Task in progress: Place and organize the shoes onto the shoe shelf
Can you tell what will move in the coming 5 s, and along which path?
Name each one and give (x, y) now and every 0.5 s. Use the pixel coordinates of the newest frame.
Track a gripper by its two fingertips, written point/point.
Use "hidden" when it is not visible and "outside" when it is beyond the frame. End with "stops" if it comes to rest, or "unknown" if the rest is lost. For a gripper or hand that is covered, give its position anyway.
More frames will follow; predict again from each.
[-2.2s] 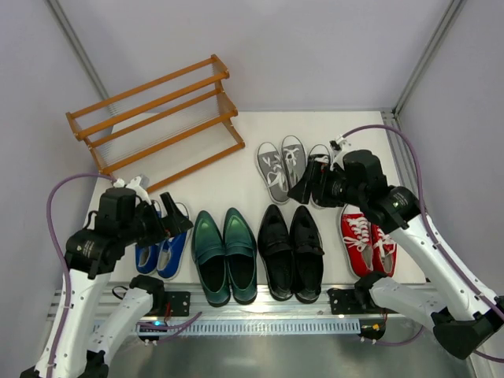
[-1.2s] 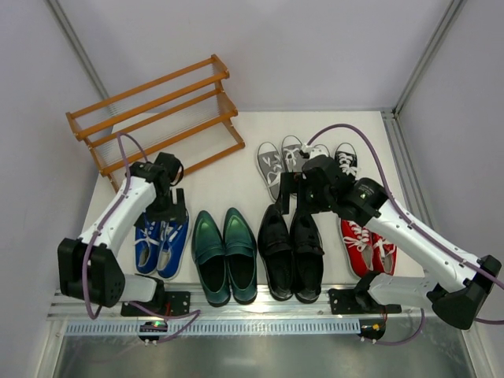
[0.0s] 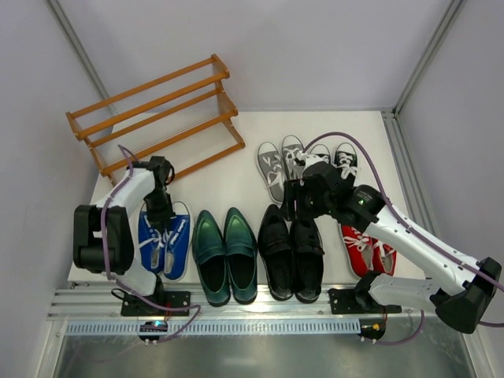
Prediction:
blue sneaker: (151, 238) (148, 218) (143, 206) (141, 197) (140, 194) (140, 194) (140, 194) (140, 194) (140, 191) (136, 180) (131, 170)
blue sneaker: (177, 241) (176, 214) (169, 201) (166, 191) (166, 188) (166, 188) (166, 188) (166, 188) (165, 186) (162, 177) (157, 167)
robot's left gripper: (166, 234)/(167, 234) (163, 212)/(164, 211) (152, 196)/(153, 195) (152, 191)/(153, 191) (137, 190)/(156, 176) (132, 199)/(155, 184) (145, 203)/(169, 193) (157, 204)/(159, 203) (152, 204)/(153, 204) (150, 187)/(150, 187) (142, 173)/(142, 173)
robot's right gripper: (280, 212)/(297, 209) (284, 212)/(300, 209) (287, 213)/(303, 211) (287, 212)/(303, 209) (284, 211)/(300, 209) (278, 221)/(294, 219) (277, 222)/(293, 221) (280, 226)/(296, 224) (280, 226)/(296, 224) (283, 228)/(299, 226) (284, 231)/(298, 229)

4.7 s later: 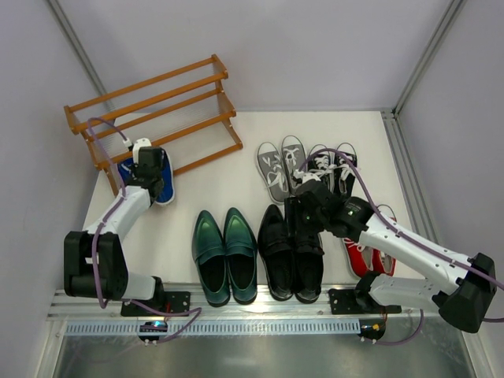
blue sneaker: (134, 175) (130, 167) (128, 166) stops
blue sneaker: (161, 172) (155, 165) (152, 164) stops
green loafer: (210, 258) (210, 258) (210, 258) (210, 258) (210, 258) (210, 258) (209, 252) (203, 221) (202, 196) (196, 164) (189, 143)
green loafer: (240, 256) (240, 256) (240, 256) (240, 256) (240, 256) (240, 256) (240, 251) (234, 220) (230, 193) (222, 160) (215, 138)
robot's left gripper: (148, 182)/(148, 181) (141, 172)/(141, 171) (137, 173)/(137, 173) (123, 166)/(148, 155) (209, 212)/(236, 207) (216, 262)/(246, 258) (227, 267)/(228, 267) (220, 218)/(220, 217) (216, 204)/(217, 203) (208, 174)/(209, 173) (202, 147)/(203, 146)
robot's right gripper: (284, 229)/(299, 227) (283, 232)/(298, 229) (281, 233)/(296, 231) (279, 236)/(294, 233) (290, 225)/(318, 224) (299, 223)/(328, 226) (305, 232)/(332, 236) (292, 216)/(319, 214) (305, 203)/(330, 202) (312, 208)/(337, 207) (315, 209)/(340, 209)

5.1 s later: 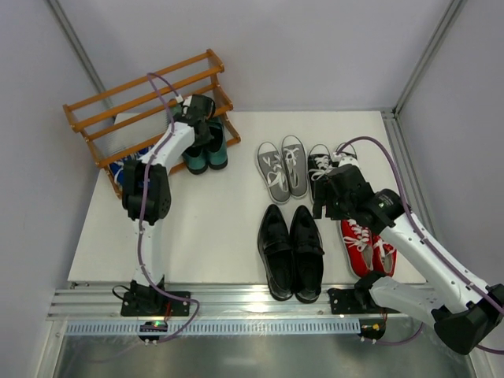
green loafer: (187, 138) (187, 137) (184, 140) (183, 140) (181, 139) (177, 147) stops
green loafer: (213, 133) (212, 132) (206, 132) (206, 132) (203, 131) (200, 137) (200, 137) (200, 137) (200, 137) (199, 136) (195, 133)
robot's left gripper: (201, 143)/(202, 143) (200, 143)/(202, 142) (193, 141)/(194, 140) (191, 140)/(192, 140) (179, 143)/(200, 130) (254, 184)/(283, 182) (270, 252)/(301, 256) (259, 233)/(286, 234) (214, 191)/(214, 191) (212, 177)/(213, 177) (196, 173)/(196, 173)
robot's right gripper: (315, 210)/(340, 209) (315, 210)/(340, 210) (314, 210)/(339, 210) (315, 212)/(340, 211) (315, 213)/(339, 212) (329, 210)/(359, 216) (352, 202)/(381, 216) (341, 204)/(370, 215) (332, 203)/(352, 209) (324, 198)/(342, 201) (320, 197)/(337, 199)

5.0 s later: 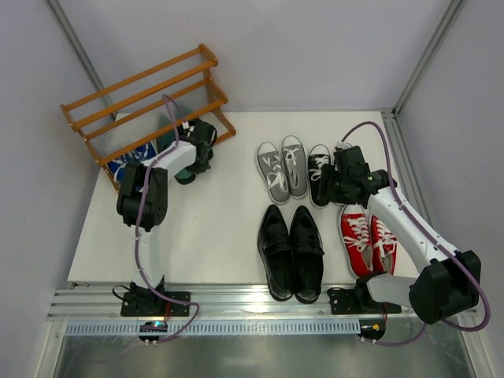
green loafer: (174, 148) (173, 148) (172, 150) (172, 150) (173, 148) (172, 130) (171, 134) stops
black loafer: (276, 253) (276, 253) (276, 253) (276, 253) (276, 253) (276, 253) (276, 253) (276, 253) (276, 253) (276, 253) (274, 242)
black loafer: (306, 254) (306, 254) (306, 254) (306, 254) (306, 254) (306, 254) (306, 254) (306, 254) (306, 254) (306, 254) (306, 244)
robot's left gripper: (196, 173)/(196, 173) (190, 160)/(192, 160) (168, 158)/(191, 148) (165, 181)/(187, 172) (178, 166)/(179, 166) (174, 137)/(175, 137) (176, 141)/(178, 141) (164, 151)/(187, 140) (245, 184)/(273, 185) (276, 249)/(305, 257) (293, 276)/(294, 276)
robot's right gripper: (319, 196)/(337, 199) (318, 194)/(335, 196) (315, 194)/(335, 197) (315, 194)/(334, 197) (315, 195)/(334, 197) (316, 195)/(334, 197) (317, 196)/(335, 198) (317, 196)/(335, 198) (330, 189)/(358, 197) (358, 181)/(386, 196) (358, 197)/(384, 212)

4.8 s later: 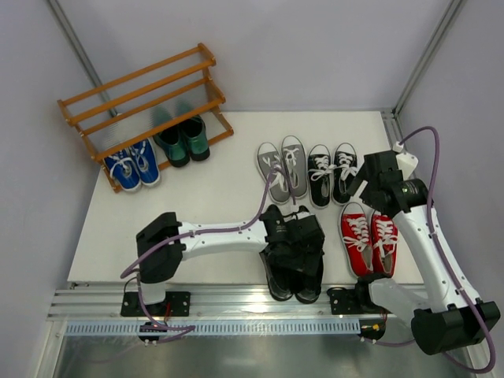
black loafer: (276, 253) (270, 219) (185, 158) (154, 152) (138, 149) (116, 136) (114, 132) (117, 130) stops
black loafer: (306, 254) (305, 224) (220, 151) (189, 146) (168, 144) (142, 134) (139, 130) (145, 126) (148, 123) stops
robot's left gripper: (283, 267)/(311, 274) (288, 268)/(289, 269) (211, 171)/(212, 171) (189, 174)/(190, 174) (156, 164)/(157, 163) (131, 151)/(132, 151) (126, 145)/(127, 144) (134, 143)/(135, 143) (135, 133)/(136, 133) (137, 128)/(138, 128) (135, 125)/(136, 124)
robot's right gripper: (358, 192)/(386, 207) (357, 198)/(381, 211) (351, 191)/(374, 202) (345, 184)/(368, 194) (340, 183)/(363, 191) (339, 183)/(360, 190) stops

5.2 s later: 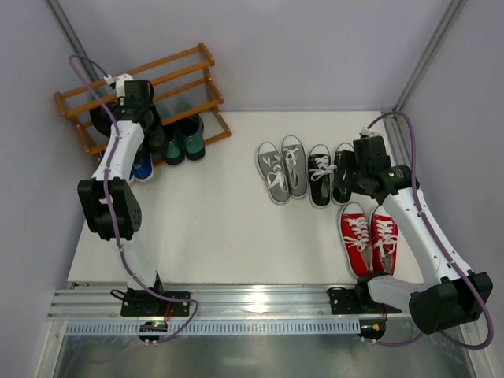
blue sneaker: (117, 158) (117, 158) (117, 158) (117, 158) (117, 158) (117, 158) (117, 158) (117, 158) (117, 158) (129, 162) (139, 169)
blue sneaker: (139, 153) (139, 153) (139, 153) (139, 153) (139, 153) (139, 153) (139, 153) (139, 153) (139, 153) (151, 158) (161, 165)
green loafer: (166, 134) (166, 134) (166, 134) (166, 134) (166, 134) (166, 134) (166, 134) (166, 134) (166, 134) (181, 139) (192, 146)
green loafer: (190, 129) (190, 129) (190, 129) (190, 129) (190, 129) (190, 129) (190, 129) (190, 129) (190, 129) (204, 134) (217, 143)
black loafer: (114, 128) (152, 148) (187, 178) (205, 238) stops
black loafer: (149, 120) (187, 143) (222, 175) (235, 238) (239, 234) stops
wooden shoe shelf: (146, 112) (146, 112) (146, 112) (146, 112) (146, 112) (146, 112) (146, 112) (146, 112) (146, 112) (161, 116) (174, 122)
robot's left gripper: (136, 123)/(137, 123) (169, 129)/(170, 128) (207, 189)/(208, 189) (218, 239)/(219, 239) (221, 222)/(249, 214) (180, 163)/(182, 138) (158, 145)/(150, 125) (157, 125)/(151, 109) (161, 120)/(161, 118) (177, 124)/(176, 123) (191, 137)/(190, 136)
robot's right gripper: (337, 182)/(359, 188) (334, 190)/(355, 195) (331, 188)/(351, 193) (325, 189)/(345, 194) (329, 187)/(349, 192) (331, 187)/(352, 192) (331, 194)/(352, 198) (328, 194)/(349, 198) stops

